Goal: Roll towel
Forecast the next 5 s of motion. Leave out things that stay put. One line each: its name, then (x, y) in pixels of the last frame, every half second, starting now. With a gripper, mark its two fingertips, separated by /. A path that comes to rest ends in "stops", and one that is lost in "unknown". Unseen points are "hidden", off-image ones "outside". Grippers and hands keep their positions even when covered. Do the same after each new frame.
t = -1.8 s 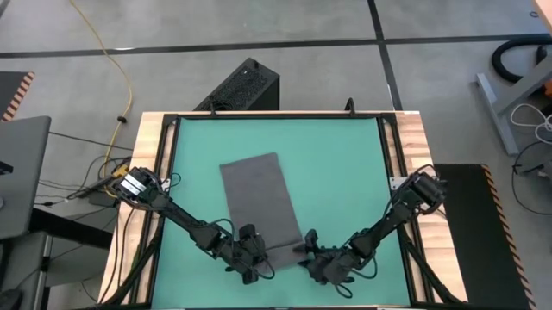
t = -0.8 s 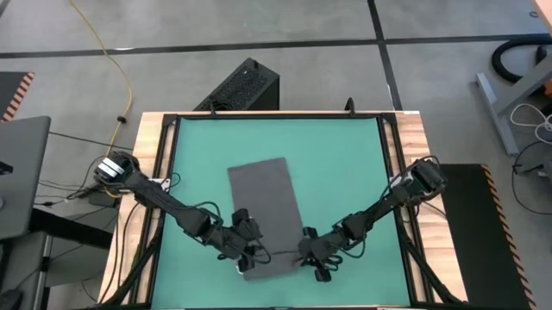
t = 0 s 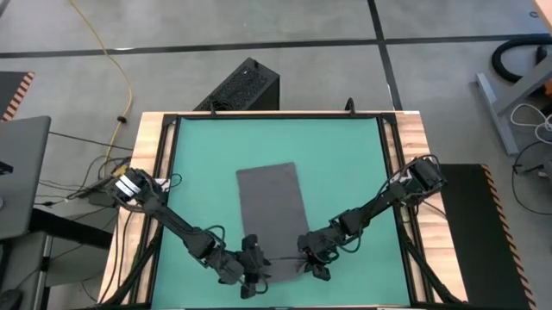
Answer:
robot's left gripper: (272, 266)/(272, 276) (261, 269)/(262, 279) (258, 269)/(259, 280) (258, 272)/(258, 272) (259, 272)/(259, 272) (259, 271)/(259, 271) (260, 269)/(260, 273) (260, 268)/(260, 275) (292, 261)/(291, 266) (295, 262)/(295, 262) (294, 273)/(294, 273)
robot's right gripper: (306, 271)/(306, 269) (305, 270)/(305, 268) (305, 271)/(305, 268) (308, 275)/(308, 267) (321, 279)/(317, 266) (316, 287)/(312, 274) (309, 277)/(306, 266) (311, 281)/(311, 279) stops

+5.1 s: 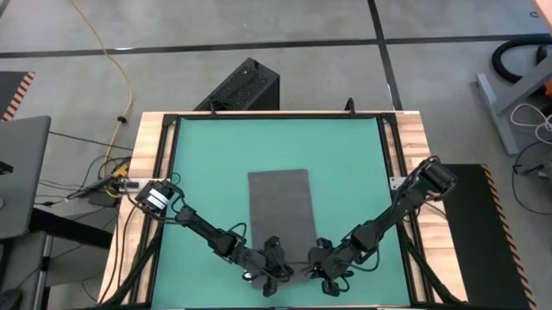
grey towel: (282, 230) (281, 228) (280, 226) (278, 224) (275, 221) (273, 219) (272, 216) (271, 213) stops
robot's left gripper: (293, 273)/(293, 273) (291, 276)/(291, 276) (291, 269)/(291, 269) (290, 266)/(290, 266) (287, 267)/(287, 267) (289, 253)/(289, 253) (291, 248)/(291, 248) (300, 255)/(300, 255) (296, 255)/(296, 255) (284, 256)/(284, 256) (275, 254)/(275, 254)
robot's right gripper: (311, 279)/(311, 277) (314, 269)/(314, 267) (311, 263)/(311, 262) (311, 266)/(311, 264) (309, 253)/(310, 252) (310, 245)/(311, 244) (310, 244)/(310, 243) (311, 240)/(311, 239) (310, 242)/(311, 241) (308, 247)/(310, 242) (306, 238)/(307, 233)

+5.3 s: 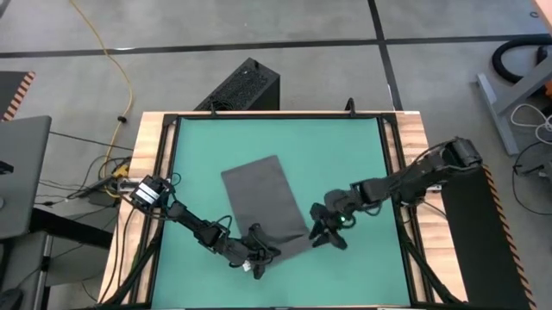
grey towel: (267, 212) (267, 212) (265, 211) (267, 211) (270, 211) (279, 216) (290, 224) (297, 227) (303, 231) (301, 227) (300, 222)
robot's left gripper: (275, 253)/(275, 253) (275, 252)/(275, 252) (276, 253)/(276, 253) (275, 249)/(275, 249) (270, 246)/(270, 247) (267, 232)/(269, 239) (290, 265)/(290, 271) (292, 271)/(292, 271) (292, 274)/(292, 275) (285, 275)/(283, 288) (278, 266)/(277, 282)
robot's right gripper: (312, 246)/(309, 238) (314, 257)/(309, 247) (306, 246)/(302, 236) (306, 242)/(305, 241) (311, 245)/(311, 244) (321, 256)/(321, 255) (326, 264)/(326, 263) (331, 268)/(330, 267) (338, 274)/(338, 273) (327, 266)/(328, 265) (325, 263)/(325, 263)

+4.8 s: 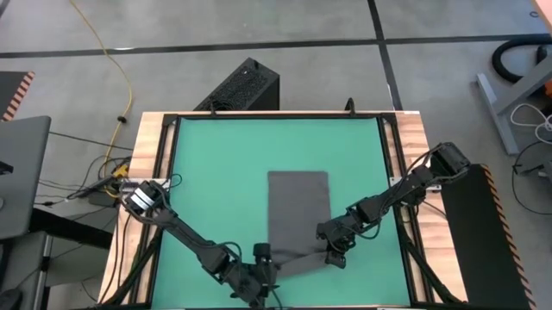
grey towel: (299, 223) (301, 221) (300, 225) (295, 220) (294, 218) (295, 217) (295, 217) (295, 217) (302, 221) (309, 226) (316, 230)
robot's left gripper: (282, 268)/(280, 285) (274, 260)/(274, 271) (272, 279)/(272, 280) (268, 266)/(268, 267) (269, 263)/(269, 263) (268, 258)/(268, 259) (269, 259)/(270, 260) (269, 261)/(269, 261) (268, 259)/(270, 263) (270, 251)/(271, 256) (298, 266)/(295, 273)
robot's right gripper: (326, 263)/(326, 263) (327, 267)/(327, 266) (329, 271)/(329, 270) (326, 256)/(327, 255) (329, 256)/(329, 249) (332, 268)/(327, 255) (325, 278)/(320, 263) (318, 267)/(314, 254) (319, 252)/(319, 249) (330, 273)/(330, 271) (337, 274)/(337, 273)

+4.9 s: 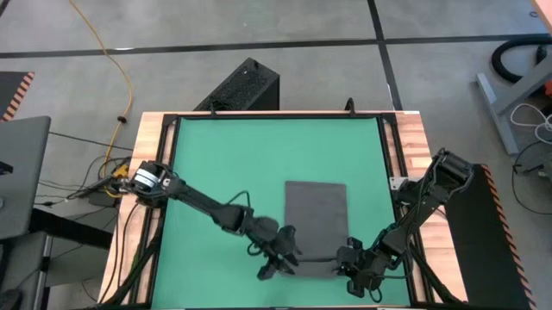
robot's left gripper: (298, 265)/(295, 272) (297, 268)/(296, 269) (295, 256)/(295, 257) (293, 251)/(293, 251) (292, 253)/(292, 253) (291, 253)/(291, 253) (291, 254)/(291, 254) (289, 256)/(289, 256) (283, 269)/(283, 269) (287, 265)/(287, 265) (310, 269)/(310, 269)
robot's right gripper: (338, 275)/(338, 274) (337, 274)/(337, 273) (337, 277)/(338, 274) (344, 288)/(341, 275) (338, 291)/(332, 275) (333, 280)/(329, 266) (335, 271)/(333, 257) (339, 263)/(339, 262) (348, 271)/(349, 270) (346, 268)/(346, 267) (341, 264)/(342, 263)

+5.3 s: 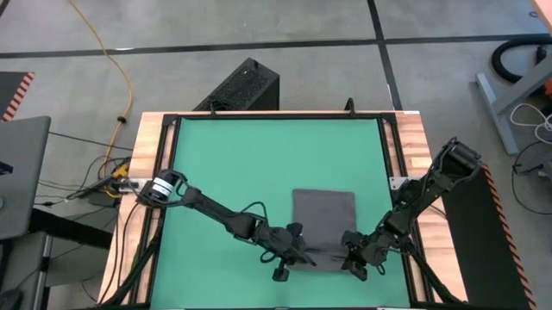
robot's left gripper: (307, 263)/(307, 263) (302, 255)/(302, 255) (297, 256)/(297, 256) stops
robot's right gripper: (341, 265)/(341, 263) (341, 266)/(341, 264) (344, 272)/(345, 267) (349, 263)/(350, 257) (355, 248)/(355, 241) (346, 265)/(345, 256) (351, 278)/(350, 270) (361, 272)/(360, 265) (366, 277)/(364, 263) (365, 283)/(360, 272) (353, 274)/(351, 266)

